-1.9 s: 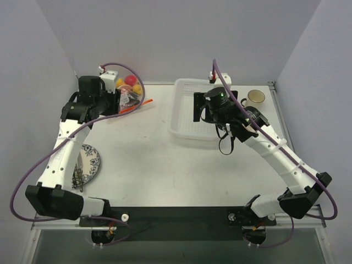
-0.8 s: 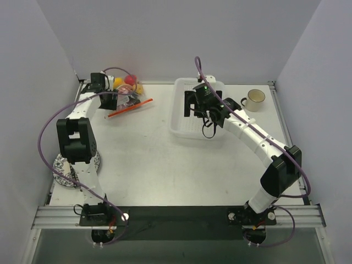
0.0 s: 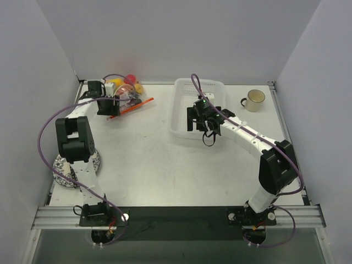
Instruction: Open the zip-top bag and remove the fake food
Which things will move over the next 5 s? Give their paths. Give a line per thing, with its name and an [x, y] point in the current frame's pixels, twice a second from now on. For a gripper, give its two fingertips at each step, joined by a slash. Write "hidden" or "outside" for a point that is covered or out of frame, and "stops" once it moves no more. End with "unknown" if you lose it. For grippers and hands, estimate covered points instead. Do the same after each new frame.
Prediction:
clear zip-top bag of fake food: [128, 97] [128, 96] [125, 105] [128, 121] [129, 132] [132, 143] [140, 149] [150, 149] [148, 143] [140, 144] [140, 147]
white perforated plastic basket: [197, 109] [197, 111] [197, 128] [198, 139] [199, 141] [199, 141] [200, 141] stops
robot's left gripper: [108, 113]/[120, 114] [115, 118]/[115, 118] [119, 115]/[119, 115] [126, 121]/[126, 121] [127, 122]/[127, 122] [127, 128]/[127, 128] [139, 140]/[139, 140] [128, 130]/[136, 149] [130, 136]/[141, 152] [125, 115]/[137, 131] [136, 127]/[137, 128]
robot's right gripper: [191, 127]/[210, 127] [193, 133]/[211, 132] [192, 152]/[211, 150] [190, 162]/[209, 157] [156, 129]/[170, 111] [148, 137]/[156, 117] [148, 133]/[149, 128] [157, 128]/[157, 128] [150, 125]/[150, 124] [147, 132]/[147, 132] [148, 136]/[148, 136]

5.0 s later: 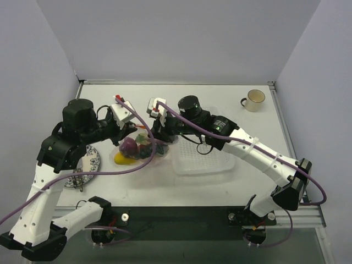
clear zip-top bag of fake food: [140, 146] [139, 152] [140, 166] [141, 165] [141, 163] [141, 160] [141, 158] [140, 158] [139, 166] [148, 162] [141, 165]
robot's left gripper: [136, 127]/[136, 128] [135, 131]/[136, 133] [132, 146]/[133, 148] [132, 149]/[133, 151] [133, 146]/[134, 149] [126, 127]/[137, 149] [138, 142]/[141, 148] [139, 143]/[139, 145] [139, 148]/[139, 150] stops
robot's right gripper: [148, 136]/[148, 135] [147, 134]/[148, 134] [148, 140]/[149, 131] [145, 150]/[144, 142] [140, 147]/[140, 147] [141, 141]/[141, 141] [141, 140]/[141, 140] [145, 141]/[145, 141] [147, 141]/[146, 133] [142, 137]/[138, 128] [133, 143]/[132, 135]

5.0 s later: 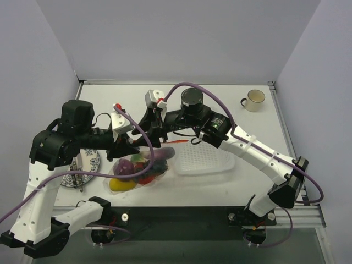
clear zip-top bag of fake food: [141, 165] [141, 164] [141, 163] [141, 162] [141, 161] [140, 159] [140, 156] [142, 157] stops
robot's left gripper: [139, 149]/[140, 151] [140, 149]/[140, 151] [140, 149]/[140, 151] [140, 148]/[141, 150] [140, 148]/[140, 150] [140, 147]/[140, 149] [137, 141]/[137, 143] [140, 146]/[140, 148] [142, 147]/[142, 149] [140, 147]/[140, 149] [139, 146]/[139, 148]
robot's right gripper: [133, 143]/[132, 135] [135, 141]/[133, 132] [135, 139]/[133, 131] [132, 142]/[130, 135] [131, 141]/[131, 139] [133, 139]/[133, 138] [151, 131]/[151, 131] [147, 130]/[147, 121] [135, 141]/[134, 133] [133, 140]/[133, 139] [133, 139]/[132, 138]

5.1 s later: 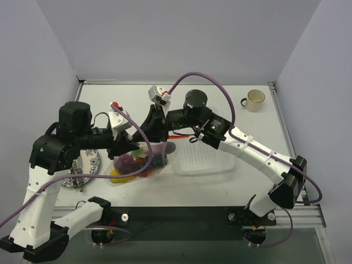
clear zip-top bag of fake food: [141, 158] [141, 156] [140, 160] [140, 166] [139, 164] [139, 164] [139, 165] [139, 165] [139, 165] [139, 165] [136, 159]
robot's left gripper: [139, 145]/[139, 147] [137, 141]/[141, 156] [140, 147]/[140, 147] [139, 152]/[139, 152] [139, 153]/[139, 153] [139, 153]/[139, 153] [139, 152]/[139, 152] [139, 152]/[139, 152] [139, 152]/[139, 152] [139, 150]/[139, 150] [137, 143]/[137, 143]
robot's right gripper: [132, 138]/[132, 138] [134, 132]/[134, 131] [134, 134]/[134, 133] [138, 139]/[136, 130] [136, 137]/[135, 129] [136, 139]/[134, 130] [139, 139]/[136, 130] [136, 147]/[134, 139] [134, 142]/[133, 140] [136, 137]/[136, 136] [143, 134]/[143, 133]

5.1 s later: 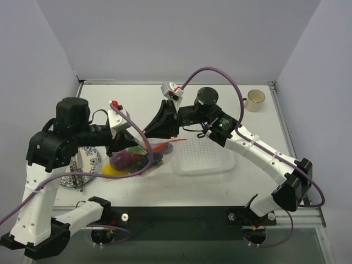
clear zip-top bag of fake food: [135, 158] [147, 161] [141, 166] [141, 163] [143, 162] [143, 156] [143, 161] [134, 155] [127, 148] [124, 129] [118, 132]
robot's left gripper: [138, 143]/[138, 143] [137, 138]/[141, 152] [138, 132]/[143, 143] [139, 139]/[140, 143] [137, 140]/[141, 153] [139, 141]/[141, 148] [140, 145]/[140, 145] [135, 140]/[135, 140] [122, 125]/[122, 125] [109, 113]/[109, 113] [108, 109]/[108, 109]
robot's right gripper: [144, 134]/[143, 133] [141, 130]/[141, 129] [138, 137]/[138, 136] [138, 140]/[138, 139] [138, 138]/[138, 137] [137, 136]/[137, 135] [137, 138]/[137, 137] [143, 138]/[143, 137] [158, 136]/[158, 135] [161, 133]/[162, 132] [158, 125]/[159, 124]

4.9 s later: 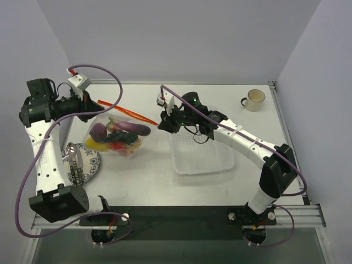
clear zip-top bag of fake food: [118, 131] [124, 136] [130, 141] [133, 144] [133, 144] [132, 144] [130, 144] [130, 144] [131, 146] stops
robot's left gripper: [105, 109]/[105, 109] [120, 110]/[120, 110] [126, 151]/[126, 151] [126, 152]/[126, 152] [126, 152]/[126, 152] [126, 152]/[126, 152] [126, 152]/[126, 152] [126, 152]/[126, 152] [127, 150]/[127, 150] [128, 156]/[128, 156] [128, 157]/[128, 157]
robot's right gripper: [159, 127]/[159, 126] [152, 121]/[156, 115] [158, 133]/[161, 130] [151, 146]/[151, 146] [147, 149]/[147, 149] [145, 150]/[145, 150] [143, 152]/[143, 152] [142, 152]/[142, 152] [148, 164]/[149, 163] [146, 162]/[148, 161] [151, 158]/[152, 157]

